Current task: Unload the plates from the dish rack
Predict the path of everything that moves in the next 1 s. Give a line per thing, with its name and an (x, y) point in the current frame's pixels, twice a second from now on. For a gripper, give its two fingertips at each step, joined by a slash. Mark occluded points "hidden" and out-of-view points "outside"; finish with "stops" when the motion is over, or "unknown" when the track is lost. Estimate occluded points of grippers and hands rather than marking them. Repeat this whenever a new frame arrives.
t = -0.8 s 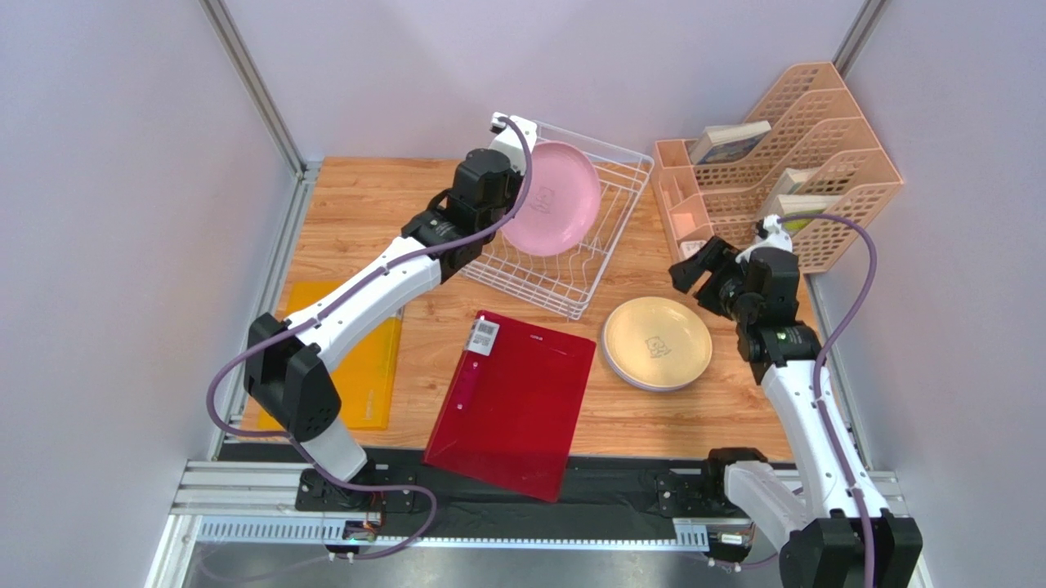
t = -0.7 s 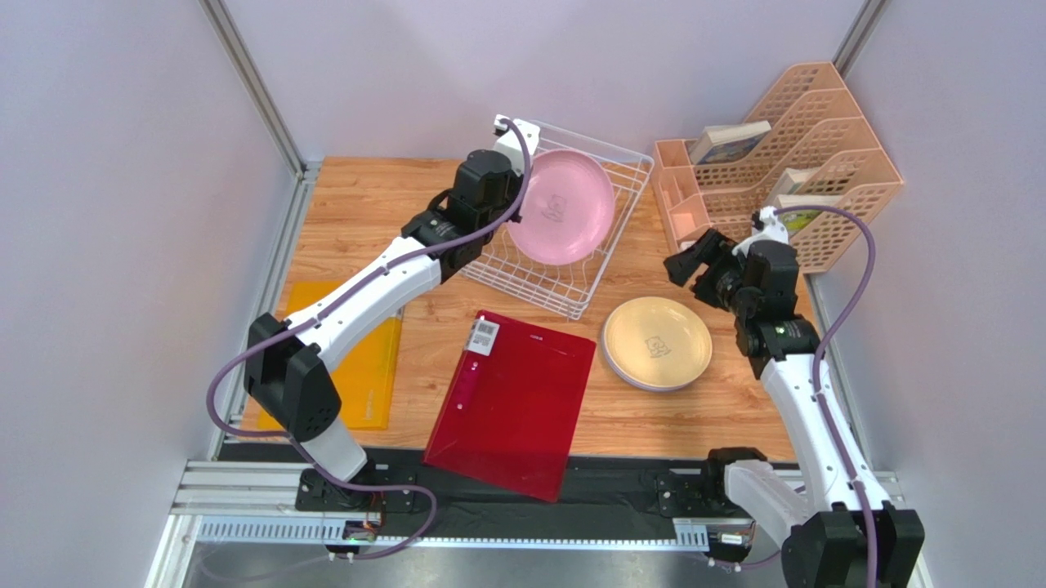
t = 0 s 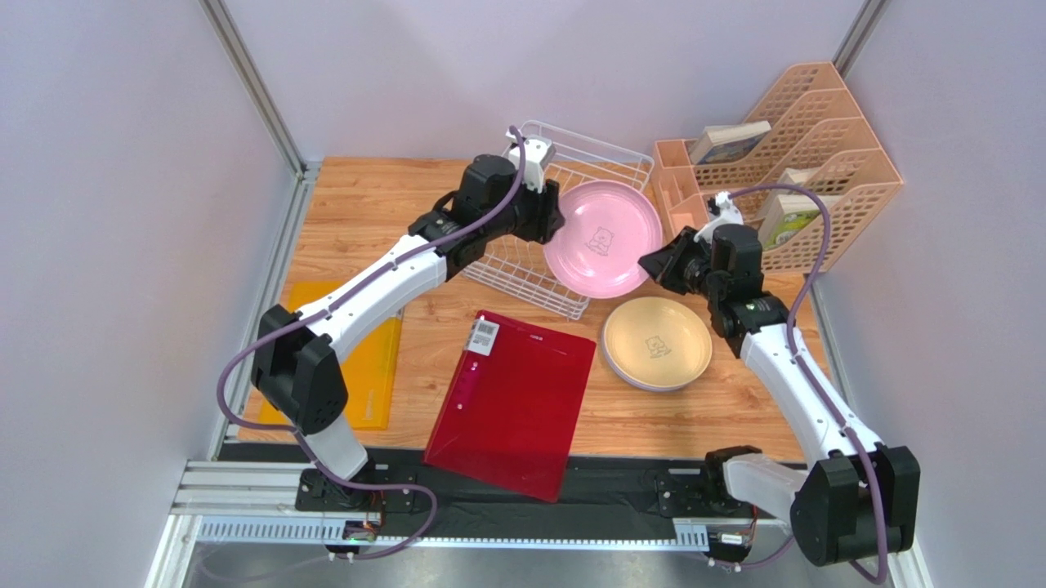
pink plate: (601, 238) (659, 284) (665, 321)
robot's left gripper: (545, 213)/(565, 222) (500, 241)/(537, 254) (491, 221)/(531, 234)
robot's right gripper: (645, 261)/(645, 261) (699, 318)/(700, 318) (701, 355)/(702, 356)

